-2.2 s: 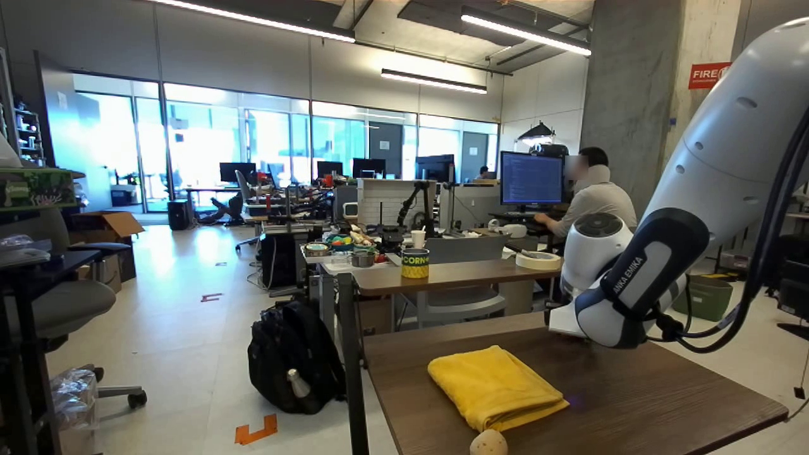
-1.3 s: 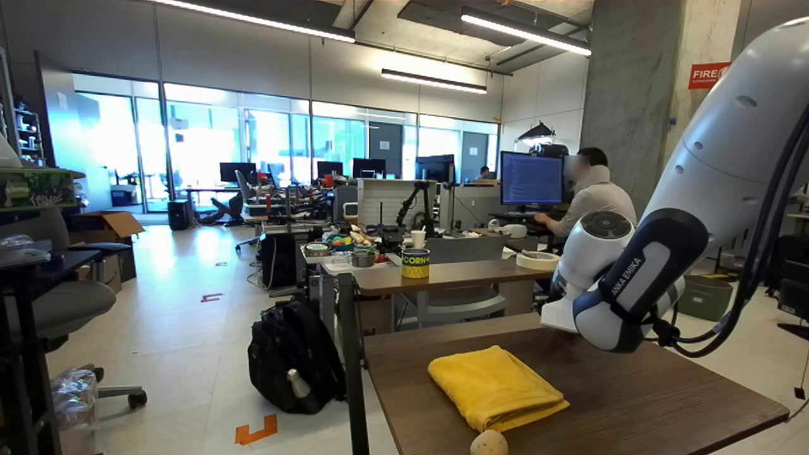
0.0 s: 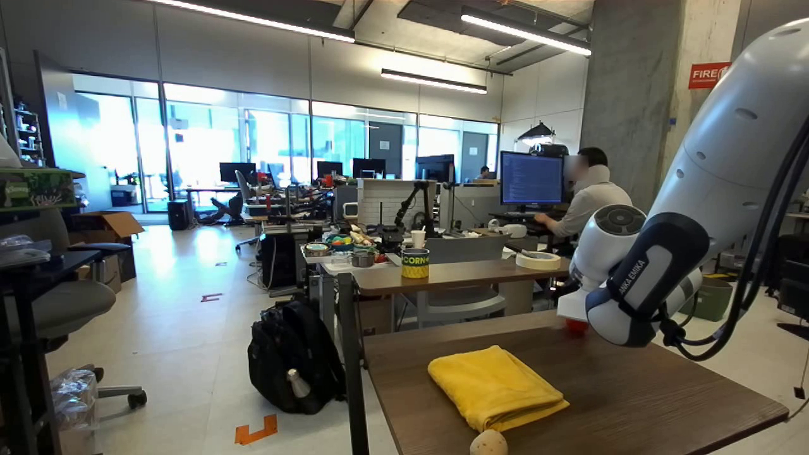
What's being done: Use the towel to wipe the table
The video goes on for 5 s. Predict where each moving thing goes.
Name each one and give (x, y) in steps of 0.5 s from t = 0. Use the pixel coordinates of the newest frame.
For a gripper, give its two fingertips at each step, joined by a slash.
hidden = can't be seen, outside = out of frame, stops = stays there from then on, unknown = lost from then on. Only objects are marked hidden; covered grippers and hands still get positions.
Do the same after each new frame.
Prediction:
red toy tomato: (575, 321) hidden hidden hidden hidden (502, 317) (476, 326) (436, 340) (416, 356) (418, 352) (431, 349)
gripper: (595, 309)/(556, 303) (596, 324)/(556, 319) (594, 323)/(555, 315) (591, 322)/(556, 314) (575, 320)/(559, 317) (528, 319)/(516, 316) (464, 319)/(451, 317) (437, 337)/(423, 336) (422, 354)/(407, 353) (428, 346)/(407, 345) (452, 328)/(412, 327)

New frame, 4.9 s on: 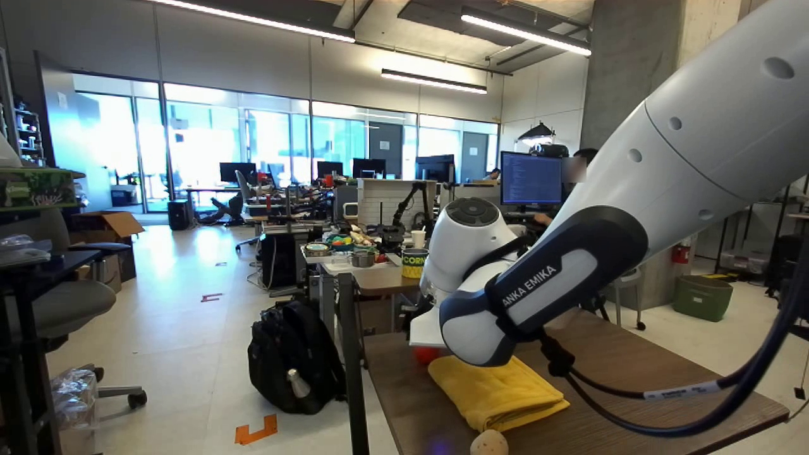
yellow towel: (497, 388) (497, 388) (497, 388) (497, 388) (497, 388) (526, 362) (565, 344) (543, 346) (555, 348) (598, 343) (588, 349)
gripper: (446, 336)/(409, 334) (463, 315)/(424, 318) (495, 335)/(460, 346) (511, 364)/(478, 378) (505, 374)/(470, 385) (532, 373)/(495, 376) (575, 350)/(537, 347) (550, 356)/(515, 357) (564, 354)/(527, 356) (614, 348)/(574, 347) (590, 355)/(553, 360)

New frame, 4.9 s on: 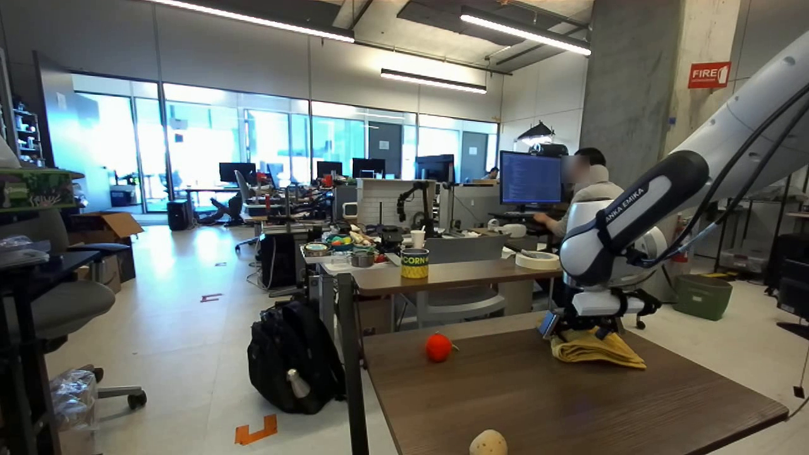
yellow towel: (592, 345) (579, 361) (602, 360) (626, 354) (609, 382) (619, 399) (655, 385) (642, 387) (611, 401) (630, 395) (682, 385)
gripper: (600, 352)/(562, 354) (570, 368)/(538, 381) (606, 362)/(572, 374) (644, 355)/(605, 362) (611, 379)/(578, 393) (612, 414)/(585, 437) (671, 379)/(637, 393) (657, 381)/(623, 395) (595, 413)/(565, 432) (638, 392)/(606, 409) (691, 383)/(656, 400)

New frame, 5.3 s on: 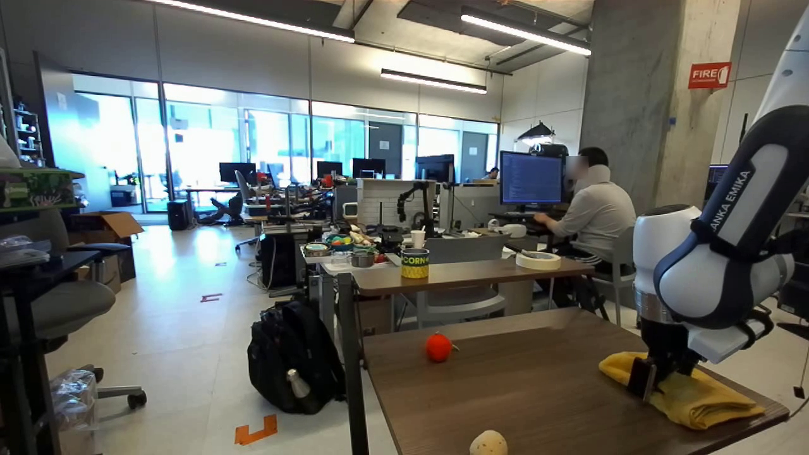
yellow towel: (680, 391) (620, 417) (575, 380) (585, 359) (551, 365) (543, 362) (526, 364) (510, 366) (515, 365) (541, 362) (562, 359)
gripper: (684, 389)/(655, 410) (620, 424)/(597, 454) (582, 382)/(546, 393) (601, 366)/(563, 369) (548, 379)/(510, 384) (567, 364)/(529, 366) (592, 355)/(554, 353) (525, 369)/(485, 369) (537, 361)/(498, 361) (582, 352)/(545, 351) (568, 363)/(534, 371)

